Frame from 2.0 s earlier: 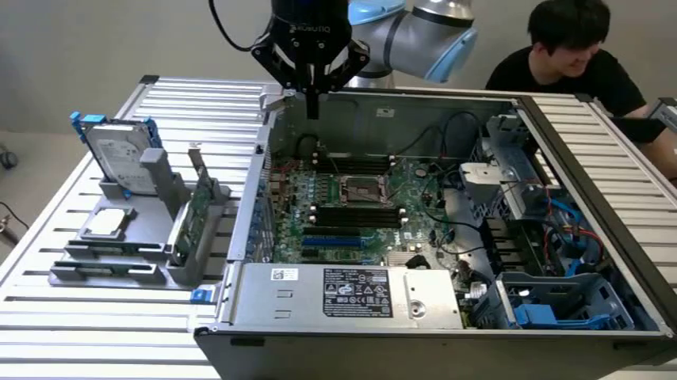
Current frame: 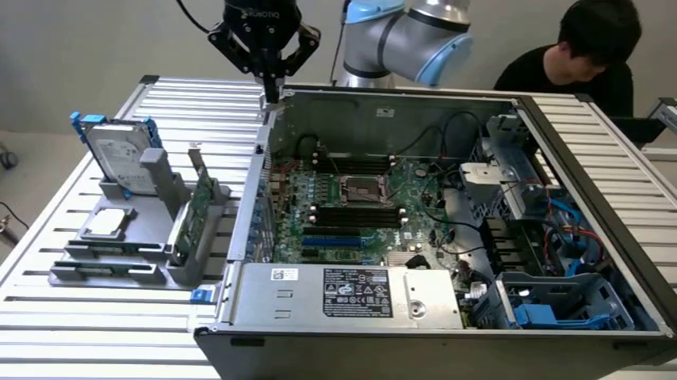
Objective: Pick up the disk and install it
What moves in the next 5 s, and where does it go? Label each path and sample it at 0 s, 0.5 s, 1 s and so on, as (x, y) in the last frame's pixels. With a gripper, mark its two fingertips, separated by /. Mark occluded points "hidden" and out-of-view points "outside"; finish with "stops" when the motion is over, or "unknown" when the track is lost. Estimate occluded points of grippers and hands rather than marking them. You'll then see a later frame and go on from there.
gripper: (275, 105)/(275, 105) (259, 101)/(259, 101) (247, 100)/(247, 100) (231, 98)/(231, 98) (215, 96)/(214, 96) (198, 95)/(197, 95) (181, 94)/(180, 94) (162, 93)/(162, 93) (144, 92)/(143, 92) (128, 91)/(128, 91) (118, 90)/(118, 90)

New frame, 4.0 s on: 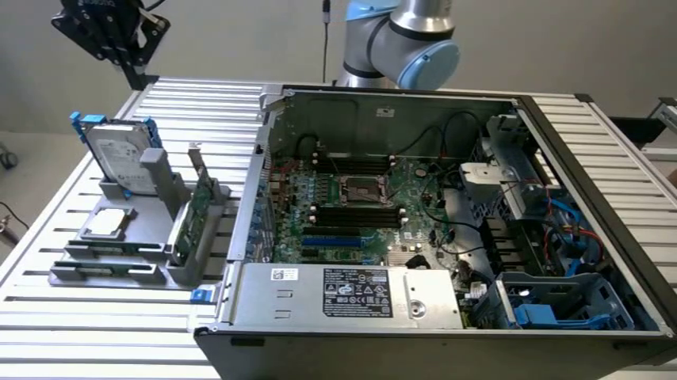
gripper: (144, 92)/(143, 92) (128, 91)/(128, 91) (118, 90)/(118, 90) (113, 88)/(112, 88) (107, 87)/(107, 87) (95, 86)/(95, 86) (87, 88)/(86, 88) (86, 87)/(86, 87) (85, 89)/(85, 89) (84, 93)/(84, 93) (88, 95)/(88, 95)

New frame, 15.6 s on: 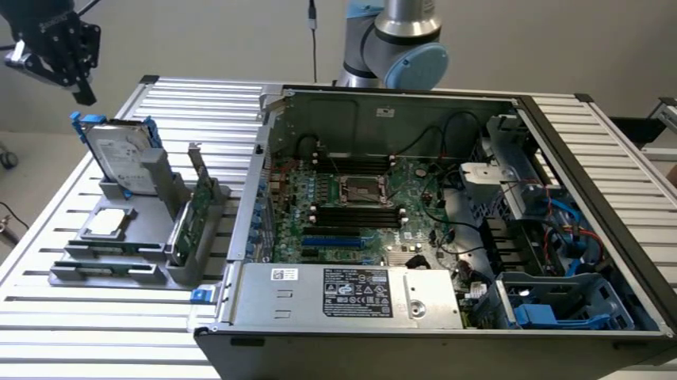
gripper: (91, 108)/(91, 108) (90, 108)/(90, 109) (90, 109)/(90, 109) (90, 109)/(90, 110) (91, 108)/(89, 111) (94, 104)/(85, 116) (97, 105)/(85, 120) (100, 110)/(88, 125) (102, 115)/(91, 130) (105, 120)/(93, 135) (107, 125)/(96, 140)

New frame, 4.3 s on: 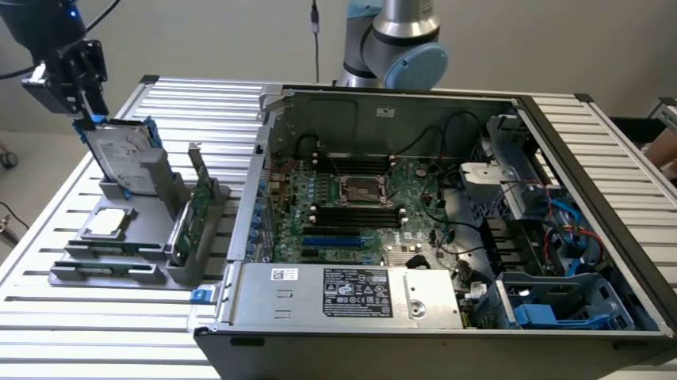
gripper: (104, 118)/(92, 133) (106, 123)/(95, 138) (108, 127)/(97, 143) (110, 132)/(99, 147) (112, 136)/(101, 151) stops

